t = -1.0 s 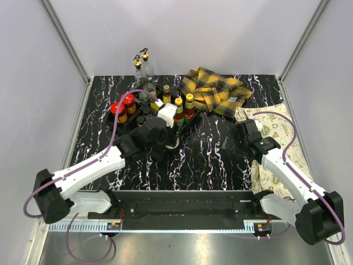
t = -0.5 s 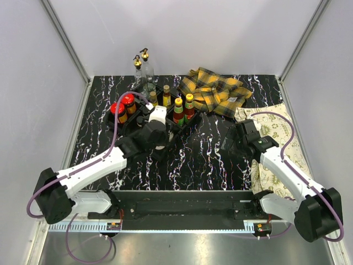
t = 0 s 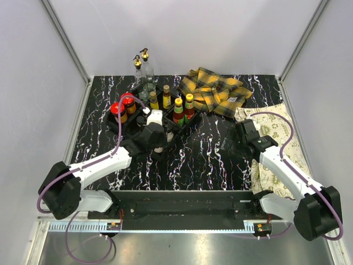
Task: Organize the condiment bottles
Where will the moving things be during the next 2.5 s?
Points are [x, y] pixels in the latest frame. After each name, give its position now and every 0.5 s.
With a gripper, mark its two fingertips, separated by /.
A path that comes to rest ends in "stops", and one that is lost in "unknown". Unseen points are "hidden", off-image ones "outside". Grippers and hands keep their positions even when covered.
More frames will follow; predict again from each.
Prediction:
left gripper: [170, 125]/[164, 136] [170, 127]/[167, 139] [171, 128]/[169, 143] [154, 131]/[155, 145] [134, 139]/[138, 153] [121, 147]/[126, 162]

